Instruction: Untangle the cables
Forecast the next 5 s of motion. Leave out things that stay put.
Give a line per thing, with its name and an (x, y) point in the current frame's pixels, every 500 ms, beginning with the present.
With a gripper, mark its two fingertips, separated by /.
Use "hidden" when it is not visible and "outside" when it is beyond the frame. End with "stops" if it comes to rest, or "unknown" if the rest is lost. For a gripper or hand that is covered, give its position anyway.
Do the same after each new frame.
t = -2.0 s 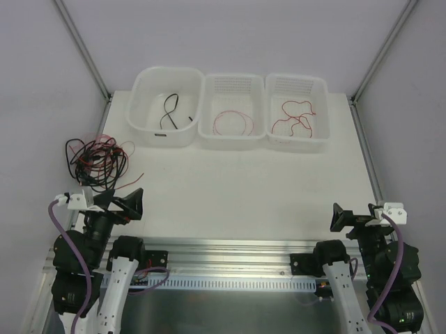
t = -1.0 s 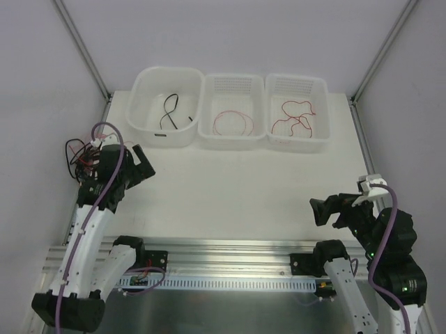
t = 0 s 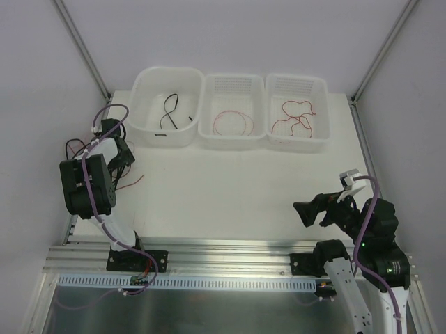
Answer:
thin black USB cable: (91, 162) (98, 164) (103, 168) (104, 168) (107, 168) (125, 176) (151, 182) stops
thick black cable: (102, 168) (115, 173) (123, 176) (124, 176) (129, 176) (173, 190) (207, 205) stops
coiled black cable: (102, 162) (114, 168) (123, 171) (124, 171) (129, 171) (170, 183) (201, 194) stops
red wire: (106, 162) (117, 168) (127, 173) (128, 172) (132, 172) (172, 184) (202, 195) stops
thin pink wire: (102, 151) (110, 155) (118, 158) (119, 158) (123, 158) (162, 167) (194, 180) stops
robot's left gripper: (110, 173)/(126, 165) (129, 177)/(146, 169) (132, 171)/(154, 164) (124, 166)/(148, 164) (152, 169)/(152, 169) (200, 184)/(200, 184) (235, 185)/(257, 193) (171, 153)/(197, 151) (142, 195)/(161, 186) (146, 182)/(153, 178) (152, 173)/(153, 173)
robot's right gripper: (295, 203)/(317, 196) (294, 203)/(316, 196) (293, 204)/(315, 197) (292, 205)/(314, 197) (292, 205)/(313, 197) (291, 207)/(312, 198) (289, 206)/(309, 199) (287, 207)/(306, 200) (283, 208)/(300, 201) (280, 210)/(296, 202) (272, 209)/(285, 200)

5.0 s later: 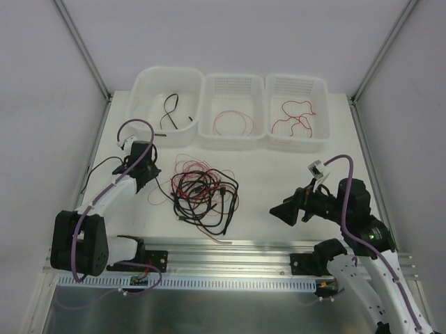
thin black USB cable: (151, 180) (151, 175) (166, 187) (167, 189) (166, 189) (165, 188) (164, 184) (164, 182) (171, 180) (215, 169) (239, 165)
thick black cable: (208, 205) (208, 205) (208, 205) (211, 208) (227, 209) (246, 211) (248, 212) (247, 213) (244, 216) (242, 218) (238, 220)
coiled black cable: (202, 195) (202, 195) (202, 195) (206, 196) (221, 197) (240, 199) (242, 201) (242, 202) (237, 206) (232, 203) (230, 203)
red wire: (203, 196) (203, 196) (203, 196) (207, 198) (223, 199) (241, 200) (244, 201) (244, 202) (240, 207) (233, 207) (231, 206)
thin pink wire: (196, 180) (196, 180) (196, 180) (199, 181) (213, 182) (229, 183) (231, 184) (231, 184) (226, 191) stops
robot's left gripper: (153, 172)/(153, 172) (156, 162)/(157, 162) (164, 169)/(164, 169) (164, 172)/(165, 172) (150, 161)/(150, 161) (130, 155)/(130, 155) (147, 154)/(148, 154) (147, 152)/(148, 152) (153, 160)/(159, 159) (157, 168)/(177, 168) (173, 171)/(187, 182)
robot's right gripper: (270, 210)/(284, 201) (225, 210)/(241, 193) (196, 200)/(212, 187) (205, 197)/(210, 194) (248, 186)/(248, 186) (285, 188)/(293, 187) (222, 207)/(236, 189) (198, 221)/(204, 207) (206, 217)/(206, 216) (225, 163)/(226, 163) (217, 123)/(217, 123)

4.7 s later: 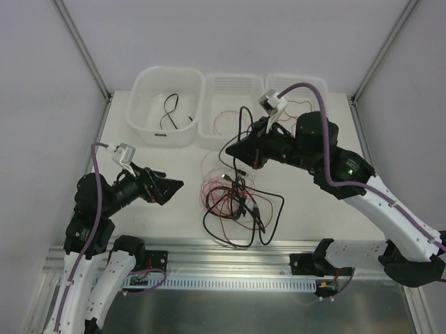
thin black USB cable: (238, 166) (240, 165) (241, 165) (239, 167) (235, 167) (225, 159) (222, 158) (222, 160) (235, 162) (233, 162) (217, 160)
thick black cable: (242, 219) (235, 220) (230, 222) stops
robot's left gripper: (166, 173)/(183, 180) (184, 172)/(195, 186) (200, 166)/(211, 181) (218, 171)/(230, 181) (218, 170)/(218, 171) (200, 149)/(201, 149) (199, 153)/(200, 154) (197, 156)/(198, 156) (203, 163)/(204, 163) (211, 168)/(211, 168) (201, 171)/(202, 171)
robot's right gripper: (228, 148)/(228, 148) (211, 125)/(211, 125) (199, 153)/(199, 153) (195, 149)/(196, 149) (203, 156)/(219, 152) (263, 173)/(286, 166) (273, 190)/(293, 194) (263, 182)/(271, 185) (286, 159)/(286, 159) (282, 154)/(283, 154) (242, 153)/(243, 153)

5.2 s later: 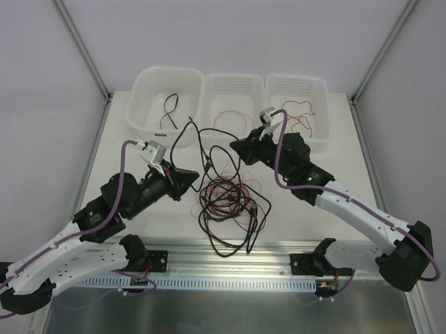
thin black USB cable: (209, 159) (212, 166) (212, 182) (210, 190) (209, 190) (210, 191) (205, 189) (215, 198) (225, 203) (229, 205) (230, 205)
robot's left gripper: (198, 173)/(199, 173) (201, 172)/(201, 172) (208, 172)/(215, 174) (197, 168)/(211, 167) (203, 170)/(214, 167) (208, 171)/(214, 168) (198, 160)/(205, 157) (211, 173)/(224, 171) (224, 183)/(246, 189) (239, 203)/(254, 223) (243, 219)/(250, 240)
robot's right gripper: (231, 143)/(232, 143) (234, 145)/(234, 145) (223, 172)/(223, 171) (218, 180)/(219, 180) (216, 183)/(217, 182) (215, 187)/(215, 186) (211, 189)/(216, 183) (233, 197)/(248, 185) (253, 201)/(270, 189) (282, 202)/(301, 193) (292, 202)/(312, 195)

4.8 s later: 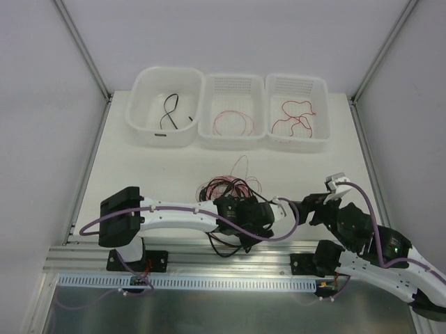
thin black USB cable: (229, 205) (231, 205) (231, 205) (231, 204) (220, 169) (174, 92) (155, 64) (171, 92) (178, 107) stops
thick black cable: (232, 222) (232, 222) (232, 222) (232, 222) (232, 222) (232, 222) (232, 222) (232, 222) (232, 222) (232, 222) (242, 217)
robot's left gripper: (242, 217)/(251, 238) (245, 222)/(249, 244) (243, 228)/(244, 246) (242, 237)/(242, 238) (249, 185)/(249, 186) (199, 75)/(200, 75) (172, 36)/(173, 37) (178, 81)/(181, 81) (166, 89)/(189, 90) (191, 160)/(211, 166) (196, 198)/(217, 203)
robot's right gripper: (291, 201)/(311, 195) (292, 202)/(312, 196) (290, 202)/(311, 196) (293, 202)/(314, 197) (301, 201)/(322, 197) (302, 202)/(323, 197) (297, 204)/(321, 198) (297, 207)/(321, 200) (282, 210)/(306, 200) (262, 204)/(283, 200) (267, 203)/(268, 203)

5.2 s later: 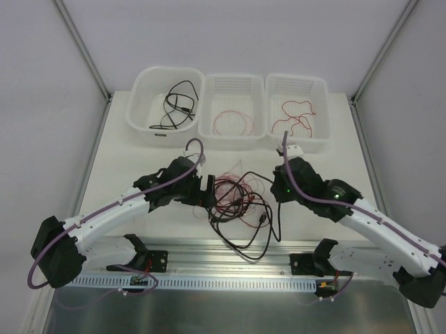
thick black cable: (249, 214) (258, 171) (254, 160) (248, 164) (246, 172) (238, 156) (220, 91) (230, 114) (217, 112) (221, 117) (216, 116)
coiled black cable: (238, 212) (244, 208) (241, 210) (235, 213) (235, 219) (230, 213) (188, 184) (184, 199) stops
red wire: (235, 207) (244, 202) (242, 203) (235, 205) (228, 208) (216, 206) (167, 196) (171, 200) stops
thin pink wire: (229, 190) (232, 193) (226, 200) (217, 204) (211, 206) (201, 205) (155, 197) (160, 208) stops
robot's left gripper: (194, 198)/(216, 202) (198, 189)/(219, 194) (201, 180)/(218, 190) (225, 173)/(230, 178) (216, 169)/(217, 169) (218, 144)/(219, 144) (197, 49)/(198, 50) (220, 83)/(221, 84) (187, 82)/(188, 82) (199, 91)/(200, 91) (192, 91)/(193, 91)
robot's right gripper: (273, 189)/(273, 189) (296, 140)/(296, 139) (291, 124)/(292, 124) (273, 138)/(273, 138) (276, 151)/(277, 151) (265, 161)/(270, 157) (237, 183)/(253, 172) (231, 196)/(246, 188) (228, 202)/(240, 196) (213, 188)/(223, 181) (213, 179)/(220, 177)

